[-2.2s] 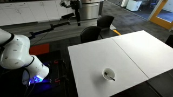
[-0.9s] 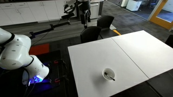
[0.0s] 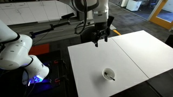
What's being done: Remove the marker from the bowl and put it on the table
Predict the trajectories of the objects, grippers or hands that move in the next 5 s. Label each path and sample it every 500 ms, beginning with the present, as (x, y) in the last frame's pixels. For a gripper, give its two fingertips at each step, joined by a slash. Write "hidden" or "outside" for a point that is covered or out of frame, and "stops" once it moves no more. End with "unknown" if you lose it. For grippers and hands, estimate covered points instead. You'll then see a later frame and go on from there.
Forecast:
gripper: (97, 46)/(106, 41) (101, 57)/(110, 52) (101, 60)/(110, 56) (101, 61)/(109, 57) (104, 66)/(112, 62) (106, 69)/(114, 66) (106, 72)/(114, 70) (106, 76)/(112, 74) (108, 77)/(113, 75) (109, 77)/(114, 76) (110, 77)/(114, 76)

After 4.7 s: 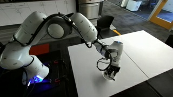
black marker: (109, 77) (109, 77) (109, 77) (110, 76) (111, 74) (113, 69) (113, 64) (111, 58) (109, 53) (108, 55) (108, 59)
gripper: (110, 77)/(114, 76) (109, 77)/(114, 76) (109, 77)/(113, 76) (110, 77)/(112, 77) (111, 75)/(113, 75) (114, 70)/(115, 70) (114, 64)/(116, 63) (112, 57)/(113, 57) (110, 54)/(110, 53) (109, 55)/(109, 54) (110, 57)/(109, 56)

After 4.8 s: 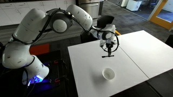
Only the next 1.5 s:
black marker: (108, 56) (108, 64) (109, 68) (109, 70)
gripper: (109, 57)/(109, 56) (110, 58)/(110, 55) (110, 58)/(109, 54) (110, 55)/(110, 51)

